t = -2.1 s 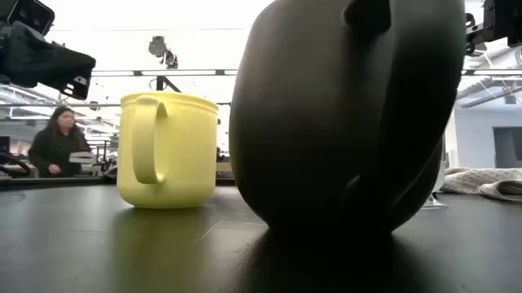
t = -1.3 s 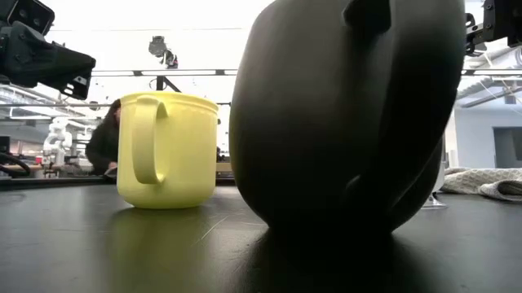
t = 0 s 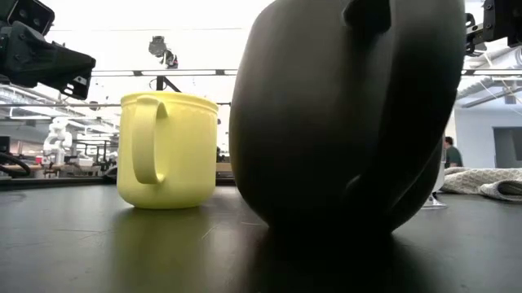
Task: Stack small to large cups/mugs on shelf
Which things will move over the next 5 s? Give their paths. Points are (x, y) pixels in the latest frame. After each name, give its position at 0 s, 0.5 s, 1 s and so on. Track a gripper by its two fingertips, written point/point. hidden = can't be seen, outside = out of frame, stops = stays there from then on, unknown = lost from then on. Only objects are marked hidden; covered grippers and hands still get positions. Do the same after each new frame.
left gripper: (95, 62)/(85, 94) (95, 62)/(85, 94) (95, 62)/(85, 94) (95, 62)/(86, 93) (95, 51)/(86, 87) (99, 28)/(88, 75) (99, 14)/(88, 69) (98, 14)/(88, 70) (101, 11)/(91, 68) (134, 0)/(118, 30) (188, 0)/(164, 20)

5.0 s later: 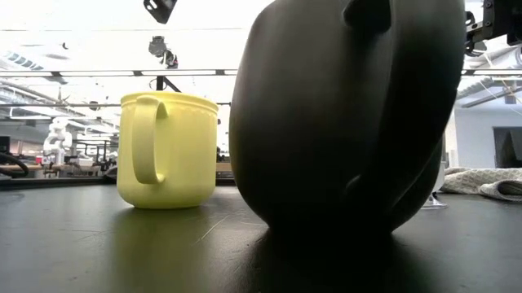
left gripper: (188, 0)/(164, 20) (220, 0)/(194, 7) (245, 0)/(211, 6) (273, 0)/(237, 0) (290, 0)/(253, 13) (307, 0)/(270, 26) (312, 0)/(276, 37) (316, 0)/(288, 38) (318, 0)/(292, 40) (318, 0)/(294, 42) (314, 12)/(295, 53)
right gripper: (439, 40)/(461, 10) (439, 38)/(461, 8) (438, 33)/(461, 3) (438, 34)/(461, 5) (439, 40)/(470, 9) (439, 46)/(479, 14) stops

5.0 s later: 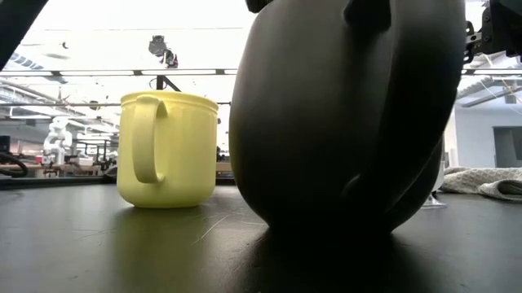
black mug: (346, 109) (346, 109) (346, 109) (326, 90) (303, 52) (277, 23) (254, 12) (253, 15) (240, 50) (228, 86) (218, 114)
left gripper: (314, 12)/(295, 53) (306, 37)/(295, 59) (300, 53)/(295, 60) (290, 8)/(285, 15) (274, 3)/(270, 5) (257, 0)/(253, 0) (241, 0)/(239, 0) (243, 0)/(241, 0) (234, 37)/(233, 36) (226, 74)/(226, 73) (219, 104)/(221, 102)

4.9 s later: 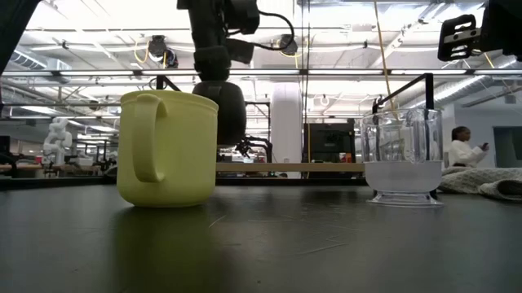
black mug: (218, 114) (221, 116) (224, 117) (224, 120) (221, 129) stops
left gripper: (219, 104)/(220, 102) (221, 106)/(223, 103) (224, 107)/(225, 105) (224, 110)/(226, 107) (221, 117)/(223, 115) (221, 119)/(223, 116) (223, 119)/(225, 116) (225, 114)/(229, 113) (231, 95)/(234, 91) (235, 84)/(237, 80) (222, 58)/(217, 56)

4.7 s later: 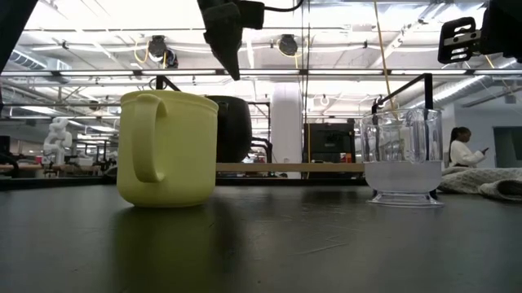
left gripper: (237, 80)/(238, 77) (212, 44)/(202, 42) (188, 7)/(166, 7) (173, 0)/(141, 10) (169, 5)/(135, 29) (158, 23)/(125, 49) (144, 44)/(112, 68) (130, 64)/(99, 88) stops
right gripper: (439, 45)/(484, 12) (439, 44)/(484, 11) (439, 43)/(484, 10) (439, 42)/(484, 10) (439, 44)/(484, 11) (439, 44)/(484, 11) (438, 43)/(484, 11) (438, 43)/(484, 11) (419, 37)/(455, 6) (400, 32)/(427, 2) (361, 30)/(373, 0)

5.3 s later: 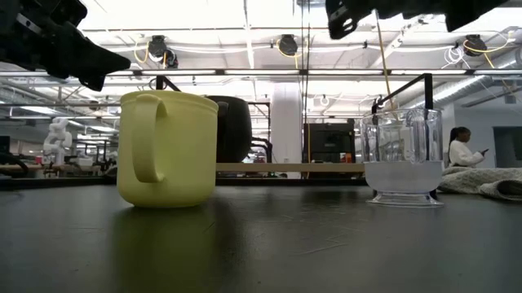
left gripper: (130, 63)/(99, 89) (129, 63)/(99, 89) (128, 65)/(99, 90) (126, 71)/(98, 95) (124, 76)/(98, 97) (124, 80)/(97, 99) (123, 83)/(96, 101) stops
right gripper: (330, 31)/(330, 0) (292, 41)/(273, 0) (250, 46)/(214, 2) (226, 71)/(179, 37) (240, 91)/(185, 74) (265, 110)/(198, 108) (272, 112)/(205, 96) (268, 89)/(207, 76) (261, 86)/(201, 104) (261, 89)/(200, 118) (262, 94)/(198, 126)

